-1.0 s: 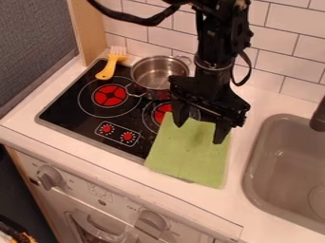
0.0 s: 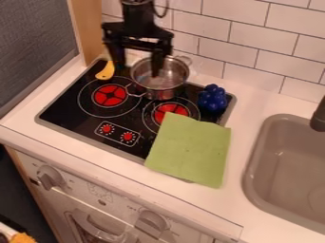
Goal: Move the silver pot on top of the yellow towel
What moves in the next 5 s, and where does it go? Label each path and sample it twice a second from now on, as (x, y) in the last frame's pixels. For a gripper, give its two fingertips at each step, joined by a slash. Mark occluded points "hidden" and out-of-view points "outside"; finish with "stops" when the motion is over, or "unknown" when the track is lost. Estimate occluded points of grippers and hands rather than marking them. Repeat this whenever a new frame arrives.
silver pot: (160, 78) (160, 78) (160, 78) (160, 78) (161, 77) (161, 66) (195, 106) (210, 133) (208, 146) (199, 142) (189, 135)
black robot gripper: (120, 69)/(155, 76) (110, 73)/(143, 77) (113, 76)/(142, 80) (123, 81)/(144, 85) (129, 82)/(142, 84) (127, 67)/(137, 69) (157, 105)/(167, 107) (170, 132)/(180, 134) (168, 142)/(178, 144) (160, 139)/(170, 142) (150, 134)/(164, 137)

